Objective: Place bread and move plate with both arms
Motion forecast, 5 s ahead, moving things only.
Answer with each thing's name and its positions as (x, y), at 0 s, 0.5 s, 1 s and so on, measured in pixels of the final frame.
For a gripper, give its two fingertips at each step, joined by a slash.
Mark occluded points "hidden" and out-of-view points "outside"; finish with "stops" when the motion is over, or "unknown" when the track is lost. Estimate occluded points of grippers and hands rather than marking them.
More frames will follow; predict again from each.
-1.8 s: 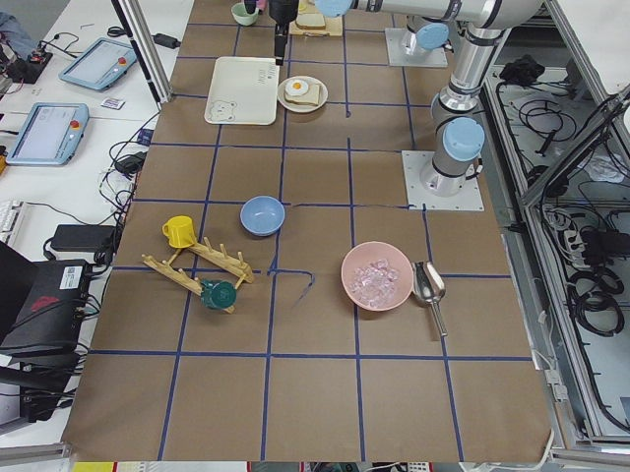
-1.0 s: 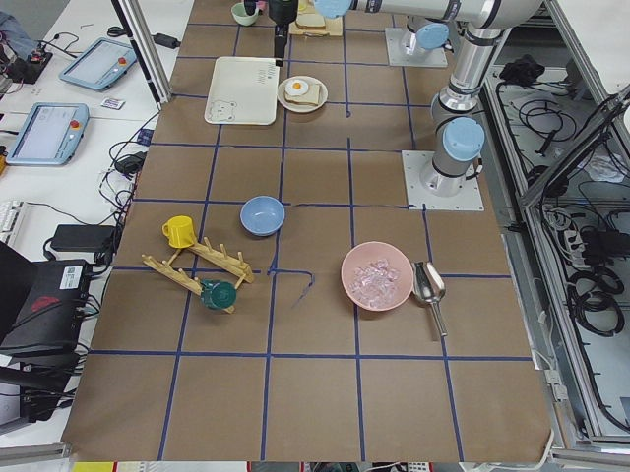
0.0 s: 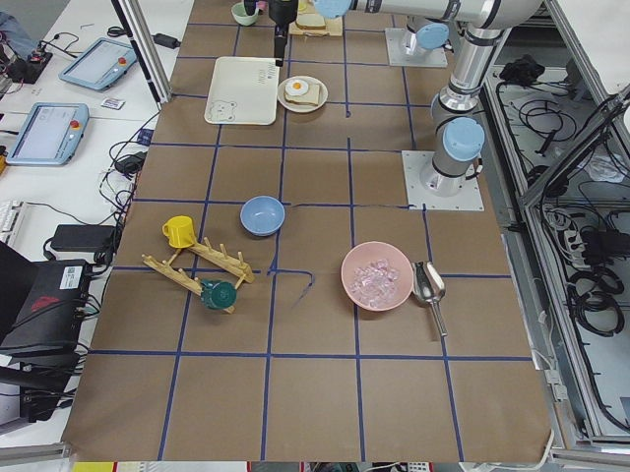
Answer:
robot's right gripper: outside outside outside outside outside outside (299, 19)/(306, 5) (303, 23)/(306, 14) (301, 25)/(305, 17) stops

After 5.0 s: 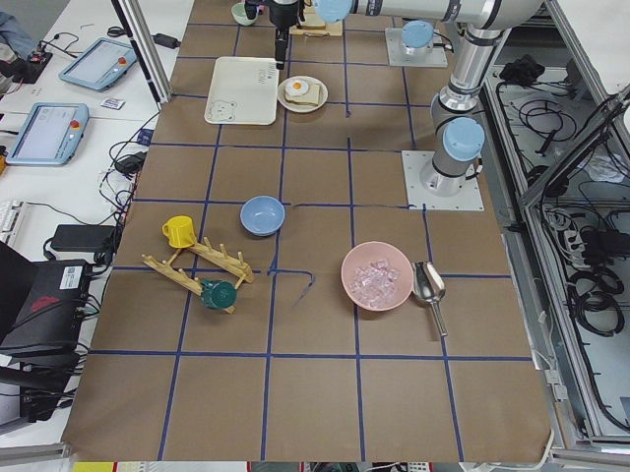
plain bread slice: (310, 21) (311, 20) (312, 20) (311, 16) (309, 11) (306, 11) (303, 27) (301, 45) (302, 66) (304, 77) (305, 81)
robot's right gripper: (300, 27)/(303, 20) (300, 28)/(304, 21) (302, 26)/(305, 21) (306, 22)/(307, 21) (307, 10)/(307, 9) outside (291, 13)/(292, 13) (287, 47)/(288, 46) (290, 64)/(290, 63) (292, 74)/(293, 73) (293, 79)/(294, 79)

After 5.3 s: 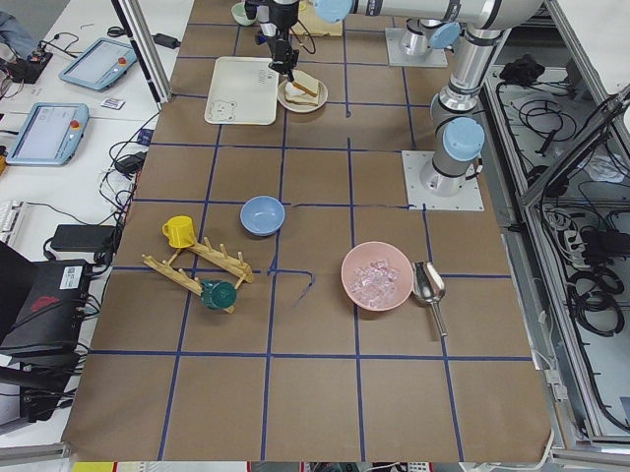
robot's left gripper: (281, 70)/(282, 49) (281, 70)/(282, 50) (281, 70)/(282, 50) (281, 70)/(282, 49) (290, 78)/(290, 58) (296, 99)/(293, 80) (304, 108)/(301, 89) (305, 117)/(302, 98) (303, 122)/(300, 104) (303, 122)/(300, 106) (303, 113)/(303, 110)
robot's right gripper: (292, 81)/(293, 81) (290, 85)/(291, 84) (285, 87)/(296, 80) (279, 60)/(292, 48) (281, 19)/(287, 8) (287, 5)/outside outside outside outside stops

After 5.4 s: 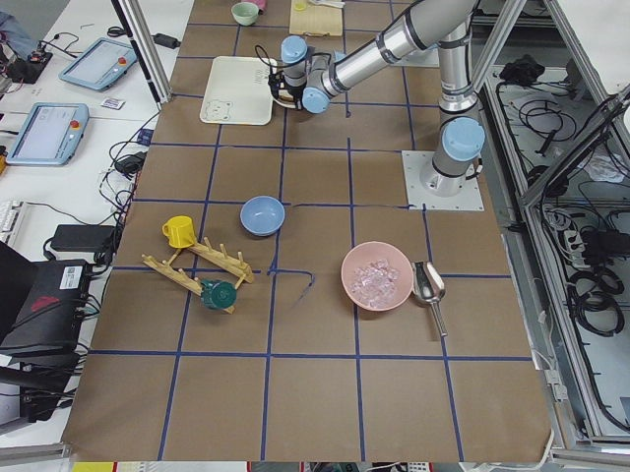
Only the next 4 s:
plain bread slice: (293, 90) (281, 80) (269, 70) (254, 75) (238, 80) (231, 83) stops
round cream plate: (294, 92) (283, 82) (271, 73) (256, 78) (240, 82) (233, 85) stops
bread slice with fried egg: (294, 92) (282, 82) (270, 72) (254, 77) (238, 82) (231, 85) stops
robot's left gripper: (298, 108)/(298, 107) (290, 99)/(290, 98) (278, 93)/(277, 91) (250, 90)/(249, 89) (237, 98)/(237, 97) (237, 103)/(237, 101) (234, 97)/(232, 84) (252, 84)/(253, 68) (276, 76)/(278, 61)

